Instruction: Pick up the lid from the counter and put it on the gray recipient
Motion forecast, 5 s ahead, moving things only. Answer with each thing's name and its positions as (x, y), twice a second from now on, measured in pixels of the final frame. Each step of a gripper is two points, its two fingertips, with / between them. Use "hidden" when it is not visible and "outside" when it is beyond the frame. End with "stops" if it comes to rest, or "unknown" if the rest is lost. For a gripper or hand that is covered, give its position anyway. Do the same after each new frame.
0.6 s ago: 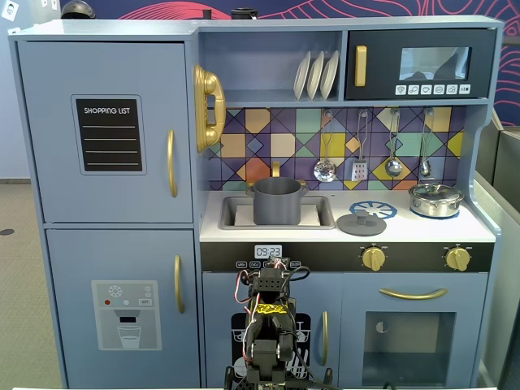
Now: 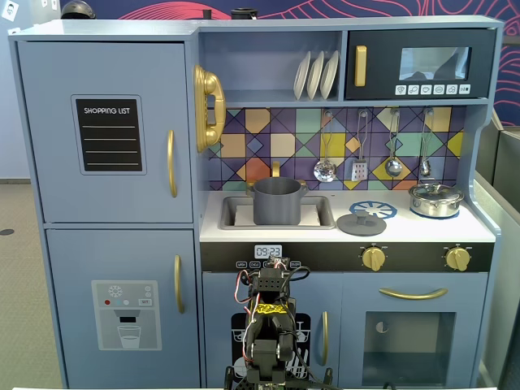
gray pot lid: (362, 223) (362, 223) (362, 223) (362, 223) (362, 223) (362, 223) (362, 223) (362, 218) (353, 197) (321, 173) (288, 169)
black robot gripper: (275, 284)/(271, 284) (303, 270)/(298, 269) (331, 255)/(325, 253) (350, 235)/(338, 234) (368, 215)/(350, 214) (376, 215)/(358, 211) (375, 215)/(358, 212) (372, 211)/(360, 209) (362, 190)/(350, 188) (326, 167)/(315, 166) (294, 164)/(283, 163)

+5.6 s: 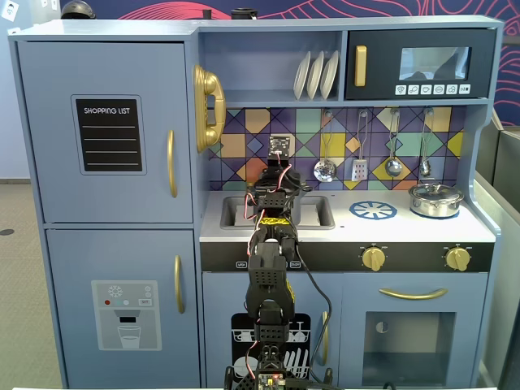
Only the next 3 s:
black robot gripper: (285, 171)/(275, 171) (285, 176)/(274, 176) (291, 178)/(271, 177) (286, 191)/(267, 190) (278, 217)/(265, 217) (277, 276)/(272, 276) (275, 284)/(271, 284)

